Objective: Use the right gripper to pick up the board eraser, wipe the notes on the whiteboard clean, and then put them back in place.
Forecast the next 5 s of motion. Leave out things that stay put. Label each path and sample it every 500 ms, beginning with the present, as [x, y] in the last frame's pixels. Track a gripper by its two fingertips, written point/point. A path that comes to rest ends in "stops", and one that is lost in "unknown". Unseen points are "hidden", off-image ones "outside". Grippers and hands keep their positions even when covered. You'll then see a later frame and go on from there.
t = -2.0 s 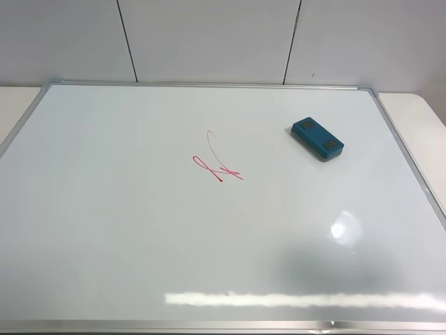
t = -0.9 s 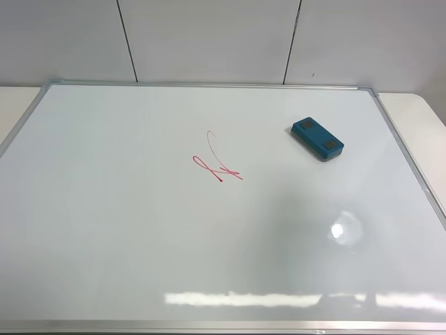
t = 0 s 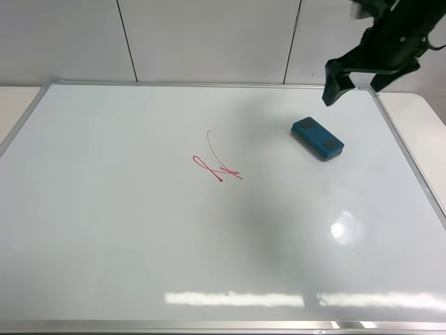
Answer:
black robot gripper: [327, 105]/[375, 91] [307, 131]/[348, 116] [304, 136]/[343, 120] [301, 141]/[340, 125] [300, 141]/[339, 124] [299, 140]/[338, 123] [298, 138]/[338, 121] [296, 142]/[335, 126] [294, 146]/[332, 130] [296, 147]/[327, 135] [300, 146]/[322, 136]

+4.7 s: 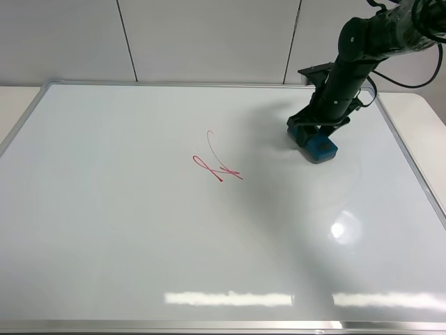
blue board eraser: [312, 142] [309, 141] [266, 138] [219, 155] [198, 177] [204, 176] [215, 167] [234, 158] [239, 161] [220, 173] [205, 168]
black robot gripper: [301, 147]/[323, 137] [298, 145]/[321, 136] [252, 143]/[277, 132] [204, 162]/[229, 149] [183, 184]/[208, 171] [190, 184]/[214, 171] [202, 173]/[225, 161] [222, 163]/[245, 152] [226, 169]/[249, 155] [207, 182]/[230, 167] [192, 176]/[216, 163]

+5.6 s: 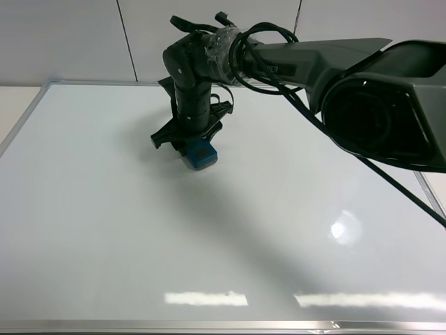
blue board eraser: [195, 149] [214, 142] [233, 135] [212, 146] [194, 147] [221, 119] [298, 131] [382, 180] [400, 198] [385, 201] [380, 203]
black robot gripper: [183, 155]/[206, 144] [199, 148]/[226, 138] [220, 140]/[246, 131] [197, 153]/[224, 142] [179, 156]/[207, 143] [204, 127]/[234, 113] [278, 136]/[311, 125] [361, 183]/[398, 175] [380, 202]/[418, 195] [367, 205]/[403, 199] [357, 204]/[400, 199]

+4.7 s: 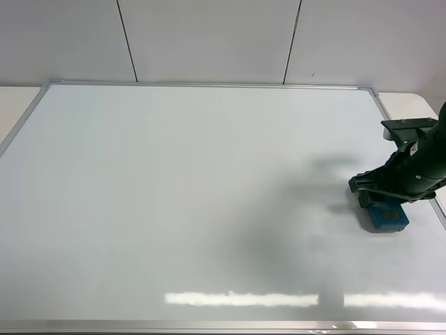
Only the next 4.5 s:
black robot gripper: [362, 207]/[398, 200] [354, 203]/[401, 198] [346, 199]/[404, 196] [377, 103]/[439, 102] [442, 59]/[445, 61] outside outside outside outside outside

